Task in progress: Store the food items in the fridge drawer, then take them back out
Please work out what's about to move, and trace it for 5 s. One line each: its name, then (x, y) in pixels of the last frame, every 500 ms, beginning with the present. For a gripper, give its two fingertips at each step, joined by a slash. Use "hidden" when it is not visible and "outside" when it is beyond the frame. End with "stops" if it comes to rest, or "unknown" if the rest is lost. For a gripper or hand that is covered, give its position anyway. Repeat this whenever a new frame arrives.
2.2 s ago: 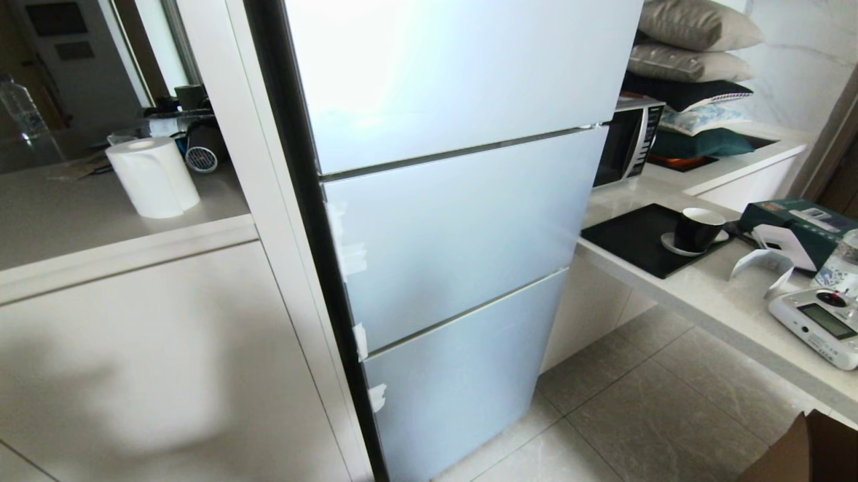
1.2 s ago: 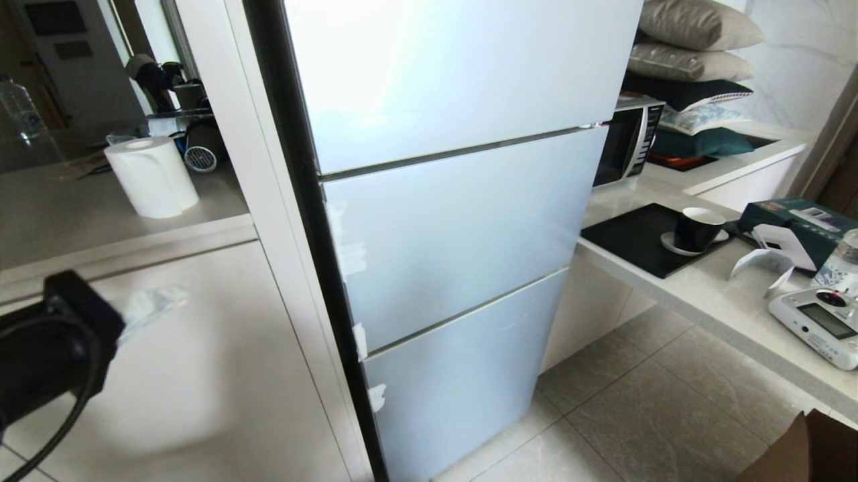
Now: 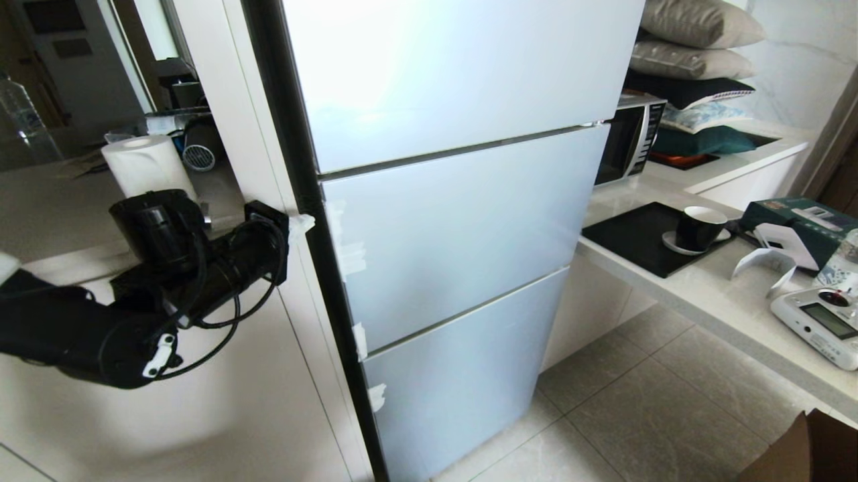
silver fridge door: (463, 233) (463, 233) (463, 233) (463, 233) (465, 237) (471, 244) (492, 261) (591, 300) (686, 302) (706, 271) (708, 265)
robot's left gripper: (316, 220)/(316, 218) (318, 218)/(318, 217) (326, 217)/(326, 215) (339, 225)/(340, 223) (360, 232)/(361, 230) (367, 248)/(368, 246) (387, 290)/(388, 288) (393, 329)/(394, 328) (262, 276)/(262, 275) outside outside

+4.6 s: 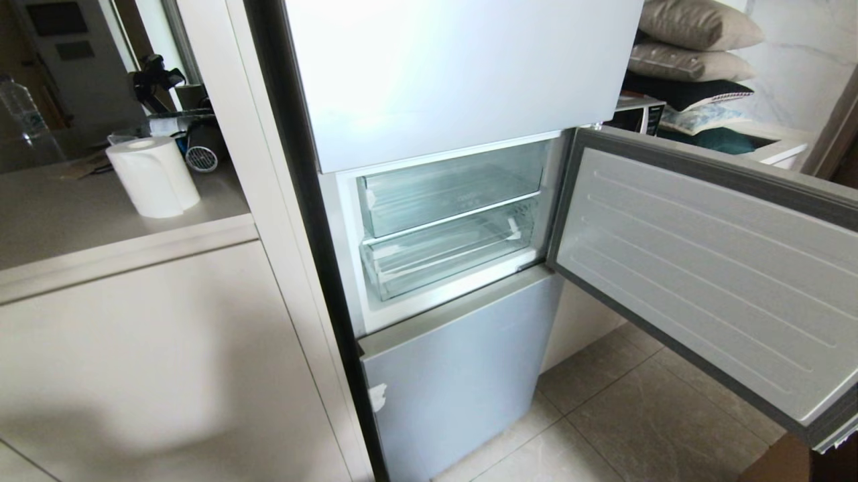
silver fridge door: (708, 265) (708, 265) (706, 271) (705, 276) (705, 276) (713, 279) (772, 289) (834, 304) (845, 311) stops
clear plastic fridge drawer: (449, 245) (449, 245) (449, 245) (449, 245) (449, 245) (456, 244) (524, 248) (623, 261) (660, 268) stops
robot's right gripper: outside outside outside outside outside outside outside outside outside outside (687, 292)/(688, 292)

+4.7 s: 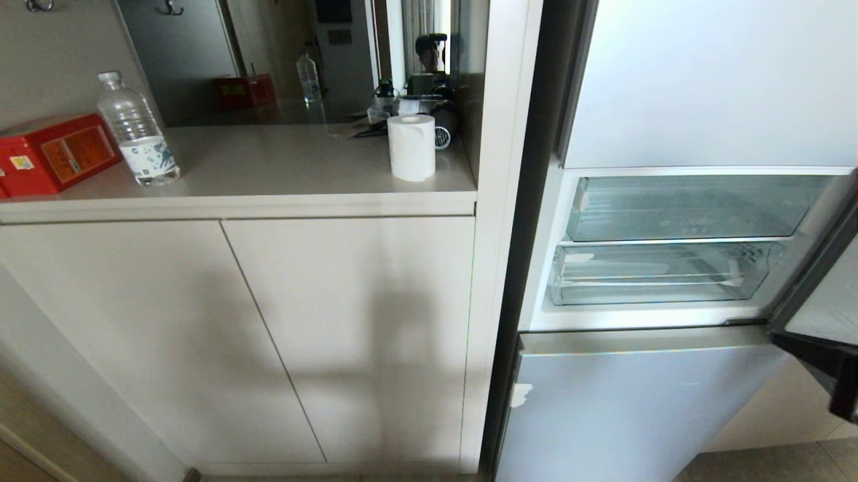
clear plastic fridge drawer: (660, 268) (660, 268) (660, 268) (660, 268) (660, 268) (660, 268) (660, 268) (660, 268) (661, 269) (668, 275) (679, 284)
robot's right gripper: (777, 330)/(778, 330) (645, 293)/(646, 293) (590, 299)/(614, 297) (568, 282)/(605, 279) (558, 274)/(601, 271) (553, 266)/(597, 264) (552, 263)/(597, 261) (559, 264)/(580, 263) (558, 264)/(560, 264) (566, 279)/(568, 279) (583, 298)/(585, 298)

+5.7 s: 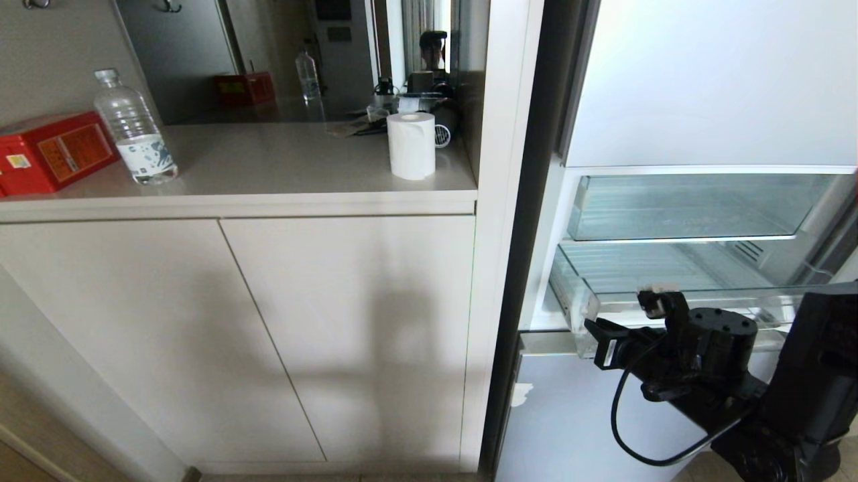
clear plastic fridge drawer: (689, 293) (689, 293) (689, 293) (689, 293) (691, 295) (694, 299) (697, 303) (703, 309) (711, 319) (718, 327) (723, 332)
robot's right gripper: (589, 319)/(599, 318) (584, 345)/(622, 342) (620, 298)/(673, 299) (664, 244)/(726, 248) (656, 259)/(715, 260) (654, 282)/(713, 281) (680, 296)/(746, 296) (691, 303)/(759, 302) (704, 320)/(776, 319) (711, 334)/(785, 334) (715, 330)/(791, 332)

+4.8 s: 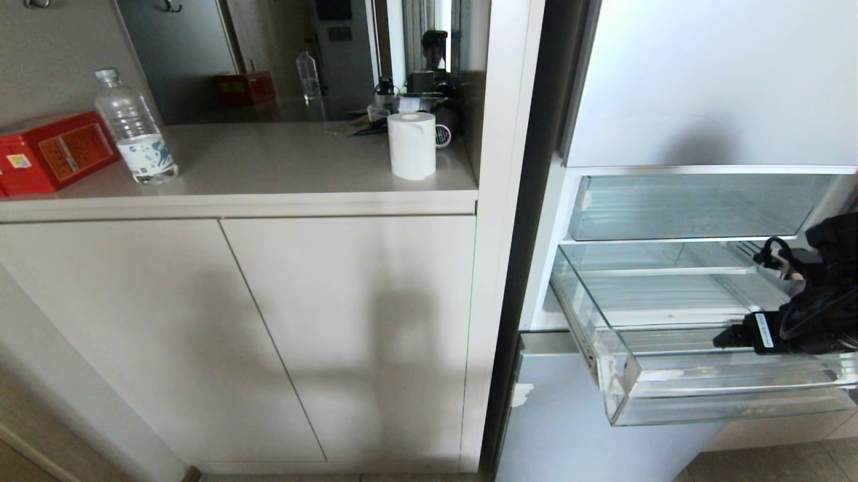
silver fridge door: (853, 303) (853, 303) (853, 303) (853, 303) (853, 303) (853, 303) (850, 303) (782, 283) (751, 273) (740, 270) (735, 268)
clear plastic fridge drawer: (723, 332) (723, 332) (723, 332) (723, 332) (723, 332) (722, 332) (719, 332) (586, 301) (531, 289) (515, 286) (508, 285)
robot's right gripper: (719, 341)/(795, 342) (688, 279)/(758, 284) (712, 264)/(763, 269) (812, 359)/(814, 359) outside outside outside outside outside outside outside

